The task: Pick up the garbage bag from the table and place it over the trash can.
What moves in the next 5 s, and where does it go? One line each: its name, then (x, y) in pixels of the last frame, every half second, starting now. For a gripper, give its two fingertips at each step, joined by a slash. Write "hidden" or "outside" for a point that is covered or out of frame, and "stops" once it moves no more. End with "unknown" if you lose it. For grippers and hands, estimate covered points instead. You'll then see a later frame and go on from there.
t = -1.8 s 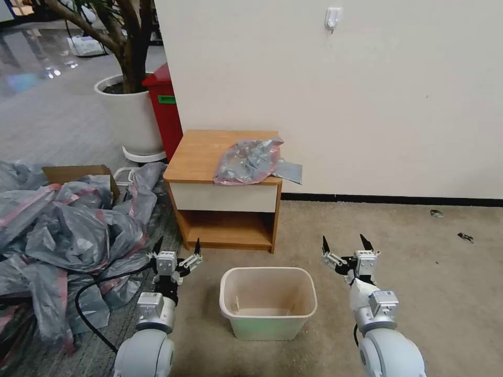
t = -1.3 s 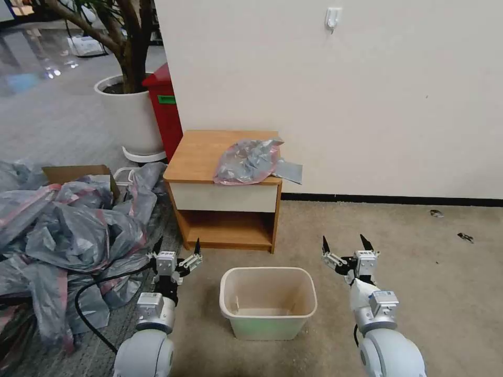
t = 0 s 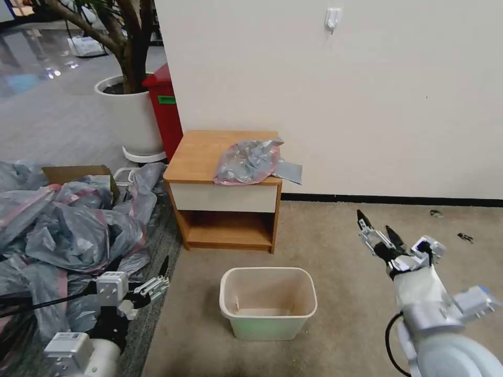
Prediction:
gray plastic garbage bag: (252, 162) (252, 162) (252, 162) (252, 162) (252, 163) (228, 201) (229, 273) (231, 290) stops
robot's left gripper: (122, 259)/(168, 258) (114, 264)/(161, 264) (113, 267)/(161, 267) (115, 269)/(162, 268) (116, 267)/(163, 266) (118, 264)/(165, 263) (124, 259)/(170, 259) (125, 256)/(171, 255) (131, 255)/(175, 255) (156, 254)/(197, 257) (187, 265)/(216, 268)
robot's right gripper: (385, 227)/(359, 211) (338, 206)/(334, 182) (307, 197)/(307, 171) (294, 185)/(293, 166) (296, 169)/(296, 165) (274, 198)/(274, 198) (265, 270)/(265, 270) (284, 283)/(284, 283) (307, 291)/(294, 283) (322, 287)/(298, 272) (323, 287)/(298, 272)

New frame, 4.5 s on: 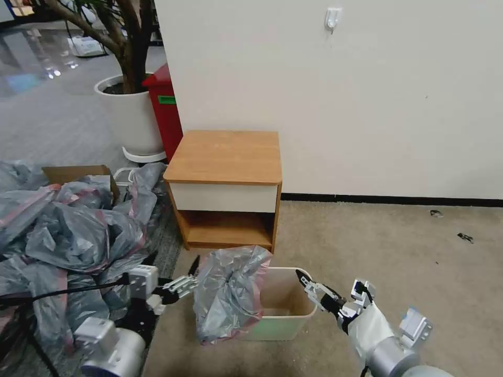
gray plastic garbage bag: (232, 294) (232, 294) (235, 295) (239, 296) (241, 296) (241, 296) (241, 296) (242, 298) (245, 301) (247, 304) (237, 290)
light green trash can: (268, 302) (268, 302) (268, 302) (268, 302) (268, 302) (268, 302) (268, 302) (268, 304) (269, 306) (269, 308) (258, 295)
robot's left gripper: (156, 254)/(197, 257) (187, 265)/(216, 268) (200, 275)/(223, 277) (203, 279)/(227, 281) (209, 281)/(233, 284) (198, 276)/(223, 277) (203, 278)/(224, 280) (209, 281)/(227, 283) (220, 286)/(232, 288) (226, 289)/(228, 289) (214, 269)/(216, 269)
robot's right gripper: (322, 287)/(298, 272) (323, 287)/(298, 272) (328, 289)/(302, 273) (329, 290)/(304, 274) (330, 290)/(305, 273) (330, 289)/(304, 272) (331, 289)/(305, 272) (332, 289)/(307, 272) (332, 288)/(307, 271) (332, 284)/(305, 269) (284, 280)/(256, 279)

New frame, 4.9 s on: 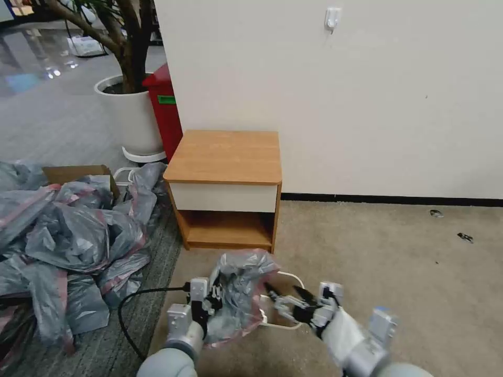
gray plastic garbage bag: (238, 295) (232, 272) (238, 265) (240, 265) (240, 265) (236, 263) (236, 256) (239, 252) (238, 251) (243, 253) (248, 255)
light green trash can: (259, 299) (256, 277) (265, 276) (270, 277) (271, 274) (263, 271) (248, 262) (243, 255) (240, 253) (242, 253) (247, 255)
robot's left gripper: (217, 276)/(219, 276) (208, 252)/(211, 252) (216, 242)/(218, 243) (220, 242)/(222, 242) (221, 242)/(223, 242) (218, 244)/(220, 244) (200, 249)/(202, 248) (194, 248)/(196, 247) (194, 244)/(196, 243) (196, 242)/(198, 242) (198, 238)/(200, 238)
robot's right gripper: (295, 287)/(267, 284) (277, 277)/(249, 274) (273, 275)/(244, 271) (269, 265)/(241, 261) (254, 260)/(240, 258) (248, 257)/(248, 257) (263, 246)/(263, 246) (296, 234)/(296, 234) (297, 238)/(284, 240) (301, 213)/(272, 228) (294, 219)/(268, 233)

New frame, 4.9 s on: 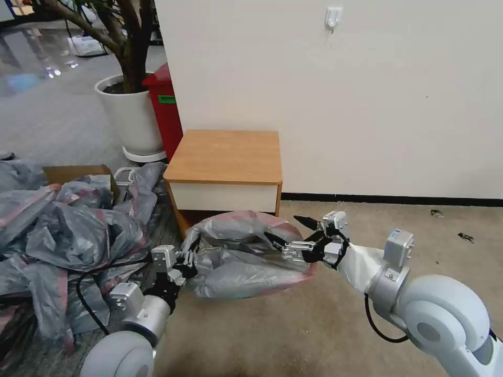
gray plastic garbage bag: (248, 254) (249, 255) (255, 256) (260, 256) (259, 254) (250, 249) (245, 244) (244, 242) stops
light green trash can: (247, 255) (249, 256) (255, 258) (260, 259) (261, 257) (255, 251) (246, 245) (244, 243) stops
robot's left gripper: (197, 238)/(199, 238) (199, 239)/(202, 239) (203, 242)/(205, 242) (211, 244)/(213, 244) (212, 242)/(213, 242) (209, 244)/(211, 243) (199, 241)/(201, 240) (195, 237)/(197, 236) stops
robot's right gripper: (296, 218)/(267, 233) (284, 224)/(270, 232) (278, 223)/(277, 223) (296, 213)/(296, 213) (298, 222)/(298, 222) (308, 212)/(295, 213) (325, 217)/(301, 206) (315, 244)/(303, 217) (302, 234)/(296, 223) (299, 232)/(299, 232) (305, 235)/(305, 235)

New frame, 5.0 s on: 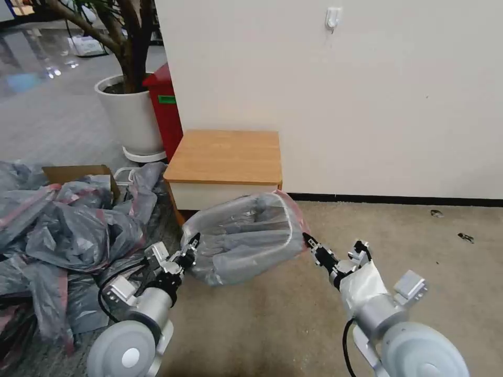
gray plastic garbage bag: (244, 238) (242, 239) (243, 240) (249, 241) (252, 242) (253, 242) (255, 241) (249, 236) (235, 251) (237, 256) (239, 260)
light green trash can: (243, 240) (242, 241) (245, 243) (251, 244) (254, 245) (253, 244) (252, 242) (246, 237) (234, 253) (236, 257) (238, 261)
robot's left gripper: (198, 236)/(199, 235) (195, 237)/(196, 236) (200, 244)/(201, 243) (205, 244)/(206, 243) (205, 242)/(207, 241) (206, 241)/(207, 240) (208, 239)/(209, 238) (202, 237)/(203, 236) (191, 243)/(193, 242) (194, 242)/(196, 242) (196, 238)/(198, 238)
robot's right gripper: (305, 235)/(305, 235) (307, 237)/(302, 232) (313, 211)/(297, 201) (308, 216)/(292, 204) (299, 210)/(293, 204) (302, 209)/(302, 209) (309, 225)/(309, 225) (312, 227)/(305, 219) (331, 199)/(316, 184) (226, 218)/(211, 234) (210, 250)/(210, 251)

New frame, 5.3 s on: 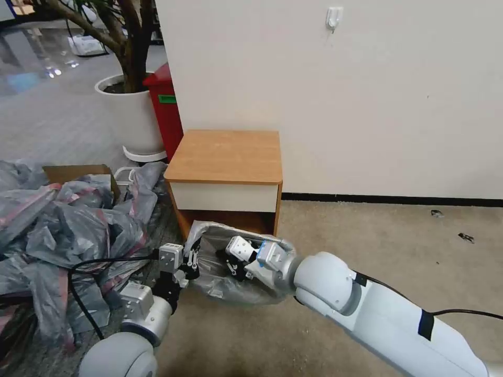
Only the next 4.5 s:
gray plastic garbage bag: (240, 263) (246, 265) (253, 267) (263, 270) (270, 274) (268, 275) (260, 274) (251, 273) (257, 292) (257, 304)
light green trash can: (240, 264) (245, 265) (253, 268) (262, 271) (269, 275) (266, 276) (259, 276) (251, 275) (255, 294) (256, 306)
robot's left gripper: (198, 236)/(200, 236) (204, 235)/(206, 235) (212, 234)/(214, 235) (220, 236)/(222, 236) (227, 238)/(230, 238) (219, 239)/(221, 240) (217, 247)/(219, 248) (209, 256)/(211, 256) (212, 278)/(213, 278) (215, 292)/(220, 291)
robot's right gripper: (217, 253)/(217, 253) (220, 254)/(220, 255) (226, 256)/(226, 256) (233, 255)/(233, 255) (236, 254)/(236, 254) (231, 261)/(231, 261) (233, 261)/(233, 262) (238, 256)/(238, 256) (330, 230)/(318, 232) (352, 232)/(321, 235)

